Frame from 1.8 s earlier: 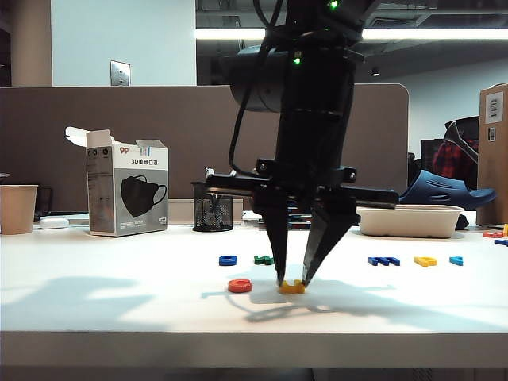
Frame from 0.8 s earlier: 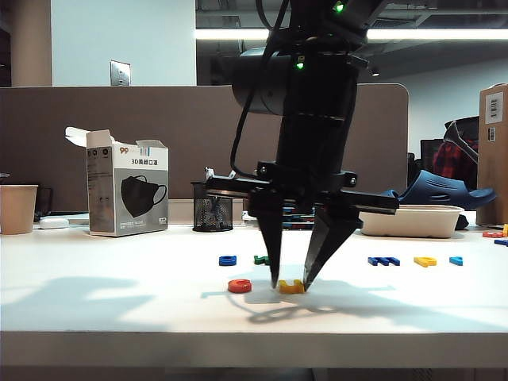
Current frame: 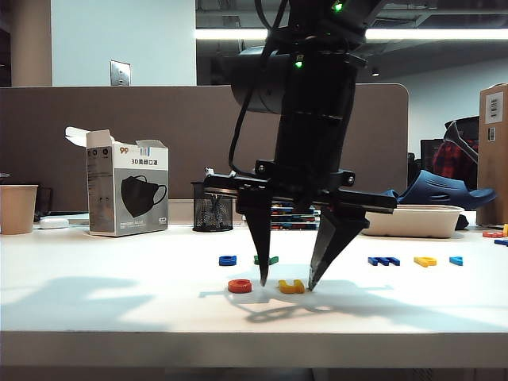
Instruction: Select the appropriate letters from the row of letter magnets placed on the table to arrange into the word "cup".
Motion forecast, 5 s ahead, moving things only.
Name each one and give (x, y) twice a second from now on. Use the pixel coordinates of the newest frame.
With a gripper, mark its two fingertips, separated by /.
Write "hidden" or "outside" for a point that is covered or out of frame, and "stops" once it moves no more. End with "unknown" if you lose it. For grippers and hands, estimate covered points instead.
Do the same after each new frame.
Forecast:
robot's right gripper: (267, 281)/(309, 285) (266, 279)/(308, 284) (280, 238)/(321, 244) (354, 204)/(392, 208) (407, 196)/(443, 197) (406, 212)/(439, 215) (404, 245)/(437, 247) (412, 250)/(445, 252) (412, 251)/(445, 253) (413, 259)/(446, 261) (412, 261)/(445, 263)

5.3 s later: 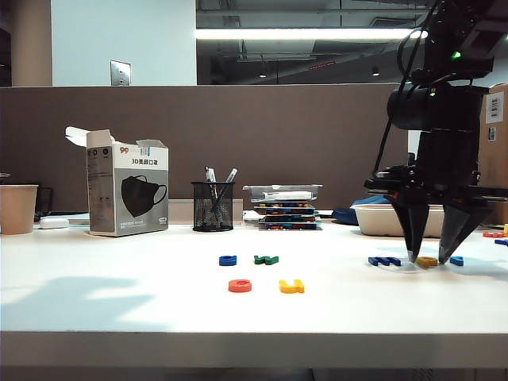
yellow letter p magnet: (425, 261) (426, 261) (426, 261) (426, 261) (426, 261) (428, 214) (431, 157) (409, 133) (372, 205) (353, 259) (345, 286)
robot's right gripper: (412, 261)/(441, 263) (411, 262)/(440, 263) (416, 262)/(436, 263) (417, 262)/(435, 263) (417, 262)/(435, 263) (406, 223)/(423, 224) (418, 159)/(437, 160) (398, 131)/(419, 134) (351, 200)/(373, 204) (343, 269)/(366, 272) (333, 286)/(355, 288)

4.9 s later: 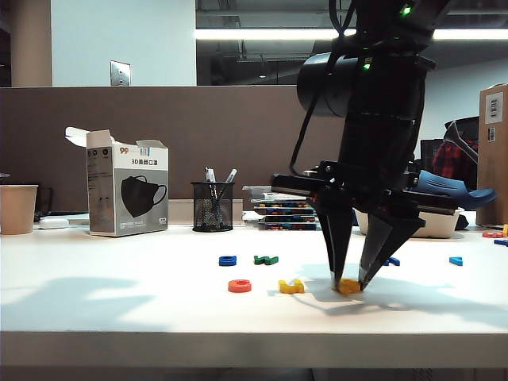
robot's right gripper: (337, 284)/(359, 287) (328, 286)/(351, 289) (325, 286)/(357, 291) (317, 283)/(359, 290) (330, 279)/(375, 283) (301, 222)/(342, 229) (336, 106)/(337, 106) (438, 14)/(439, 14) outside outside outside

